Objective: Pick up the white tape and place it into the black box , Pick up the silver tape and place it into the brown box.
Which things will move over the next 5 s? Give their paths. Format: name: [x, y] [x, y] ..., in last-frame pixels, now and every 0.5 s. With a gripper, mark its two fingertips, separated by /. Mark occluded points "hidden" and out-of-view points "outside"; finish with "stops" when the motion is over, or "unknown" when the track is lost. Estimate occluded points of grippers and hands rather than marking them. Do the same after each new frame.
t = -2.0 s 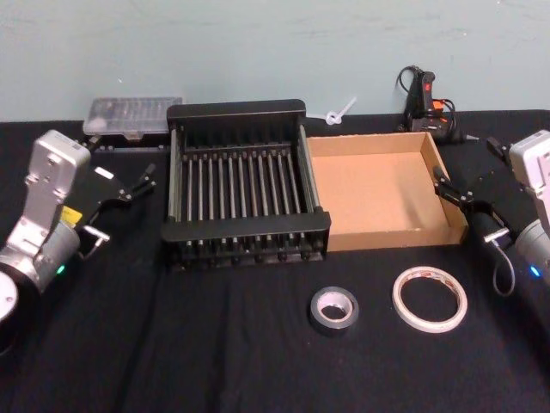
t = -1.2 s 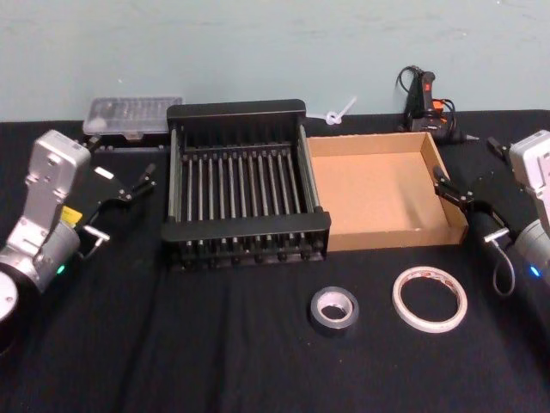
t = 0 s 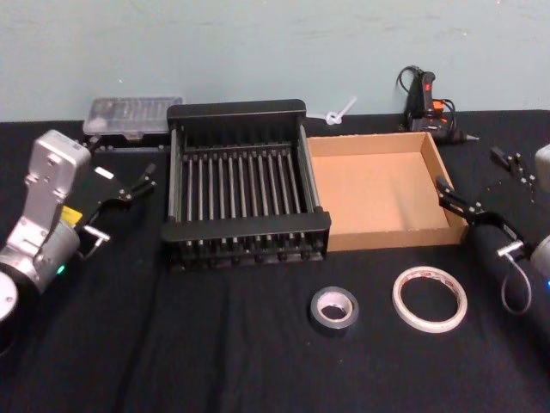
robot's right gripper: [439, 177]/[490, 152] [447, 214]/[498, 188] [441, 261]/[488, 235] [432, 284]/[475, 258] [429, 287]/[471, 263] [427, 286]/[469, 263] [426, 284]/[468, 262] [425, 287]/[467, 265] [425, 287]/[466, 265] [427, 285]/[463, 267] [437, 280]/[453, 272]

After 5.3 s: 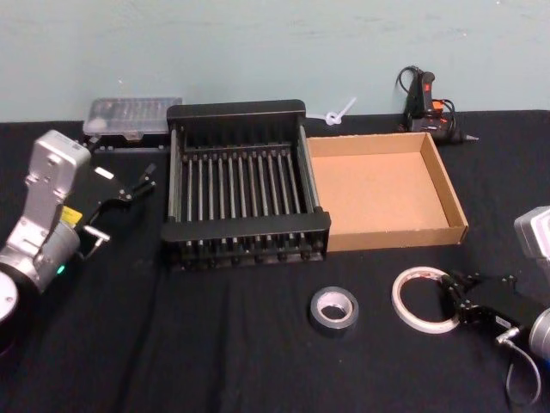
white tape roll: [429, 300] [427, 299] [420, 266] [404, 229] [372, 194] [335, 175] [301, 164] [281, 160] [274, 177] [274, 205] [274, 208]
robot's right gripper: [444, 278]/[450, 275] [444, 277]/[449, 274] [441, 249]/[447, 246] [424, 206]/[429, 203] [391, 168]/[396, 165] [351, 147]/[356, 144] [316, 137]/[321, 134] [292, 135]/[297, 132] [291, 135]/[296, 131] [283, 139]/[301, 125] [274, 145]/[310, 119]

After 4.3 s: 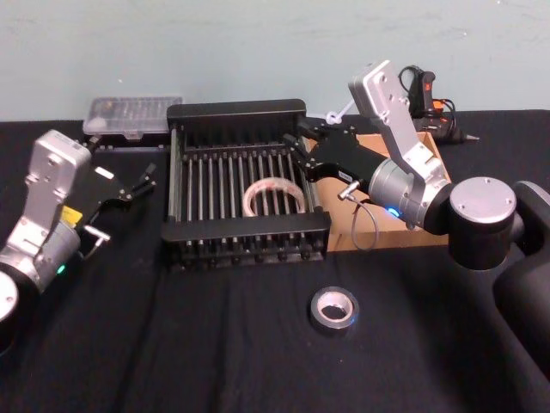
robot's right gripper: [287, 136]/[298, 128] [277, 143]/[306, 121] [272, 147]/[312, 118] [278, 145]/[318, 116] [315, 160]/[355, 130] [344, 211]/[384, 179] [349, 270]/[386, 236] [342, 292]/[377, 257] [332, 299]/[366, 265] [327, 302]/[360, 268] [325, 302]/[359, 269]

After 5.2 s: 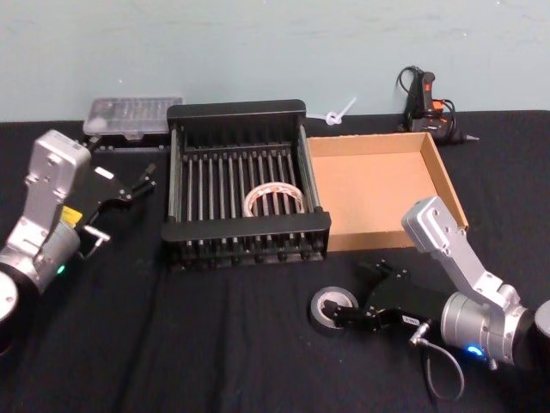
silver tape roll: [334, 311] [334, 311] [334, 311] [336, 309] [339, 306] [348, 287] [365, 244] [379, 201] [384, 187] [388, 184] [388, 190]
robot's right gripper: [326, 303]/[359, 269] [326, 303]/[359, 269] [327, 301]/[357, 271] [335, 293]/[350, 278] [341, 289]/[347, 283] [346, 279]/[352, 274] [372, 227]/[378, 222] [386, 180]/[393, 176] [395, 168]/[402, 165] [395, 169]/[402, 165] [386, 171]/[406, 162]

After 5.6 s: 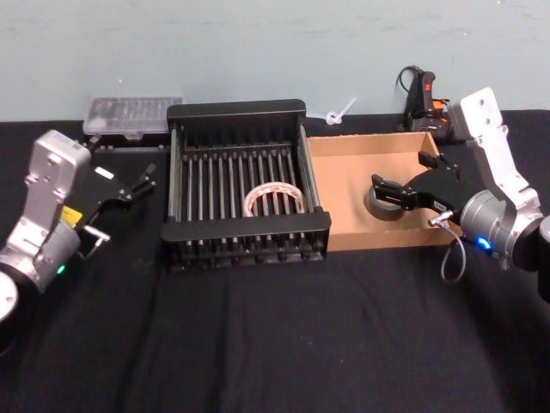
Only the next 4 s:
robot's right gripper: [375, 177]/[418, 157] [384, 164]/[430, 144] [411, 167]/[464, 146] [421, 184]/[475, 165] stops

